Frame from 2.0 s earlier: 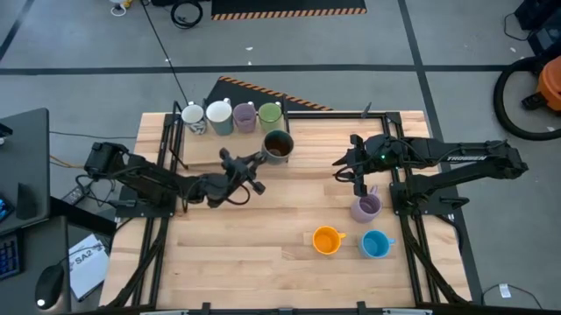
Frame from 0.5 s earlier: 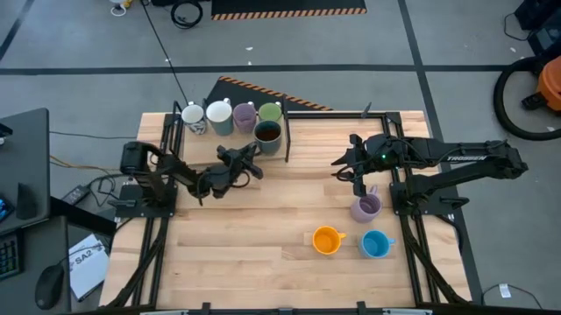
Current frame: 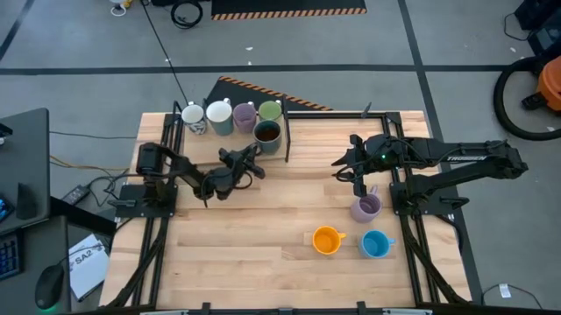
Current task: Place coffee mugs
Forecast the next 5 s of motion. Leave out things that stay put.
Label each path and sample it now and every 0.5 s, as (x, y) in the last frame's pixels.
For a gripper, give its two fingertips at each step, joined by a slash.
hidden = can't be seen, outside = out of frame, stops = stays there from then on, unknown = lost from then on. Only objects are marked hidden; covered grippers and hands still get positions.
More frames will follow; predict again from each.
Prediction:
robot's left gripper: (254, 144)/(256, 145) (256, 146)/(258, 147) (257, 147)/(259, 149) (258, 149)/(265, 154) (265, 153)/(270, 158) (267, 153)/(272, 159) (267, 152)/(272, 157) (268, 153)/(272, 158) stops
robot's right gripper: (332, 176)/(332, 166) (332, 176)/(331, 166) (332, 176)/(331, 166) (332, 176)/(332, 166) (332, 176)/(331, 166) (332, 176)/(331, 166) (332, 176)/(331, 166) (315, 169)/(315, 160) (300, 148)/(303, 140) (294, 155)/(296, 146) (289, 154)/(293, 140)

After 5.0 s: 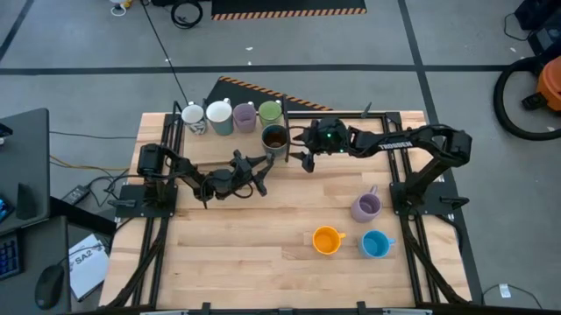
robot's left gripper: (269, 157)/(273, 163) (270, 158)/(274, 164) (270, 159)/(274, 165) (268, 159)/(273, 165) (266, 160)/(271, 165) (271, 156)/(276, 162) (270, 159)/(275, 165) (267, 160)/(272, 166) (277, 190)/(280, 197) (287, 201)/(288, 210) (281, 204)/(282, 212)
robot's right gripper: (289, 154)/(293, 140) (284, 160)/(288, 146) (282, 157)/(286, 143) (284, 157)/(288, 143) (286, 155)/(291, 141) (286, 155)/(290, 141) (290, 154)/(294, 140) (299, 157)/(303, 142) (316, 190)/(315, 174) (331, 212)/(328, 196) (342, 230)/(338, 213)

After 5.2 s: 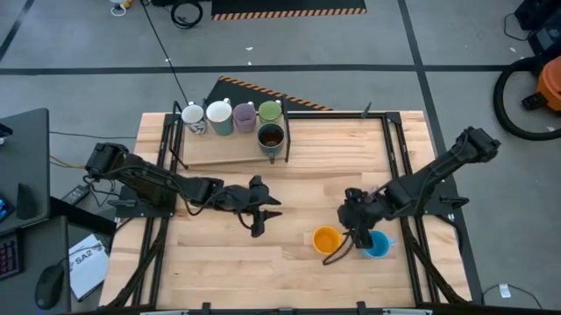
yellow mug: (327, 240) (327, 240) (325, 235) (323, 229) (322, 230) (322, 230) stops
robot's left gripper: (281, 205)/(282, 213) (282, 210)/(283, 218) (282, 210)/(283, 219) (291, 208)/(292, 216) (289, 219)/(290, 227) (288, 214)/(289, 222) (292, 214)/(293, 222) (287, 216)/(288, 224) (289, 214)/(290, 222) (298, 214)/(296, 222) (301, 214)/(298, 222)
robot's right gripper: (344, 234)/(341, 217) (343, 238)/(341, 220) (331, 219)/(330, 202) (329, 210)/(326, 193) (326, 214)/(323, 197) (315, 213)/(311, 196) (326, 211)/(322, 195) (313, 215)/(308, 199) (309, 214)/(303, 199) (324, 211)/(318, 195) (333, 217)/(328, 200)

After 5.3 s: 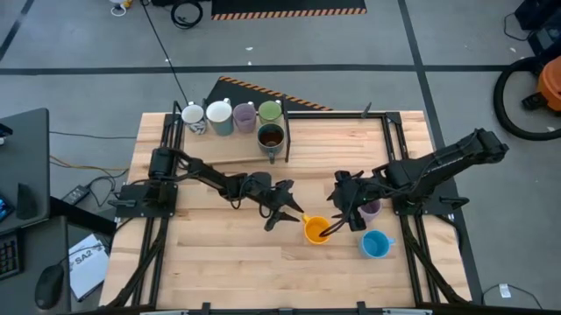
yellow mug: (317, 230) (317, 230) (317, 230) (317, 230) (318, 231) (318, 232) (311, 230) (293, 218) (270, 199) (246, 171) (241, 154)
robot's left gripper: (303, 213)/(300, 220) (305, 214)/(302, 221) (306, 213)/(303, 220) (306, 217)/(304, 224) (305, 222)/(303, 226) (304, 227)/(303, 229) (298, 226)/(297, 228) (277, 217)/(277, 220) (254, 204)/(255, 206) (234, 182)/(236, 184) (232, 165)/(234, 166)
robot's right gripper: (332, 217)/(328, 201) (331, 218)/(327, 201) (329, 221)/(325, 205) (333, 227)/(328, 211) (332, 226)/(328, 209) (332, 225)/(328, 209) (333, 220)/(329, 203) (328, 216)/(325, 200) (323, 212)/(320, 195) (314, 206)/(312, 189) (313, 208)/(311, 191)

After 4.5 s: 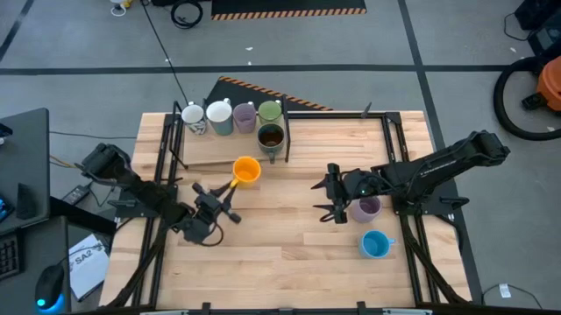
yellow mug: (246, 171) (241, 154) (236, 148) (236, 144) (240, 141) (245, 139) stops
robot's left gripper: (234, 182)/(236, 184) (232, 165)/(234, 166) (228, 156)/(230, 156) (231, 151)/(233, 152) (231, 148)/(233, 149) (237, 147)/(239, 148) (237, 148)/(240, 149) (239, 149)/(241, 151) (240, 151)/(245, 154) (240, 149)/(245, 152) (244, 152)/(249, 155)
robot's right gripper: (314, 206)/(312, 189) (313, 208)/(311, 191) (308, 199)/(306, 181) stops

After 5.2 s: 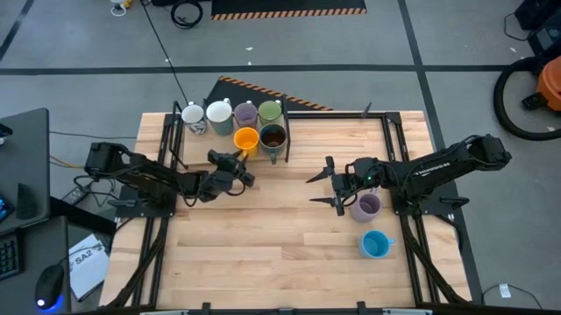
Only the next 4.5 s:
robot's left gripper: (243, 151)/(248, 154) (243, 151)/(249, 155) (245, 153)/(252, 158) (245, 157)/(251, 162) (242, 164)/(249, 169) (243, 162)/(250, 167) (245, 161)/(251, 166) stops

